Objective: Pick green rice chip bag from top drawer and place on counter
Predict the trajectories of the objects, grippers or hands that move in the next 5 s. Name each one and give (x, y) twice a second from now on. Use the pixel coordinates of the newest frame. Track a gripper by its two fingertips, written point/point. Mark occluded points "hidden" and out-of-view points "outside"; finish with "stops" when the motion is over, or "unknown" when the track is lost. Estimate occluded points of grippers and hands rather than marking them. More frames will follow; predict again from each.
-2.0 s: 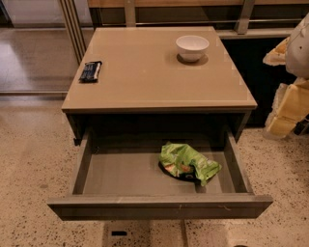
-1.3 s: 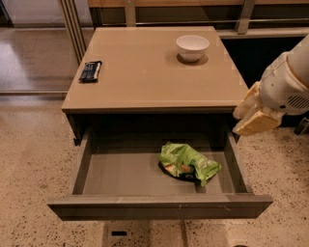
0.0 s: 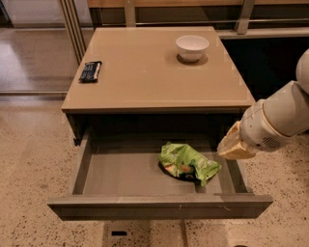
green rice chip bag: (189, 163) (189, 163) (189, 163) (189, 163) (189, 163) (189, 163) (189, 163) (187, 163) (185, 165) (181, 166) (173, 166)
robot gripper: (218, 149)/(218, 154) (201, 165)/(201, 169) (192, 170)/(191, 176) (190, 165)/(188, 179) (192, 158)/(188, 182) (194, 155)/(188, 183) (196, 155)/(189, 184) (195, 160)/(191, 179) (194, 164)/(191, 175) (192, 163)/(190, 171) (187, 155)/(186, 164)

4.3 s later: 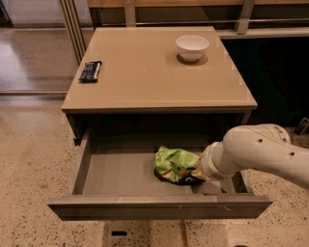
green rice chip bag: (183, 166) (176, 166) (170, 159) (166, 149) (165, 136) (165, 118) (165, 113) (163, 90) (159, 85) (155, 84) (154, 82)
robot gripper: (194, 166)/(192, 173) (189, 158)/(187, 166) (185, 148)/(184, 157) (183, 138)/(181, 146) (185, 125)/(183, 134) (186, 107)/(184, 115) (187, 102)/(184, 110) (184, 76)/(181, 84) (178, 72)/(175, 79) (173, 72)/(170, 79) (170, 73)/(168, 80)

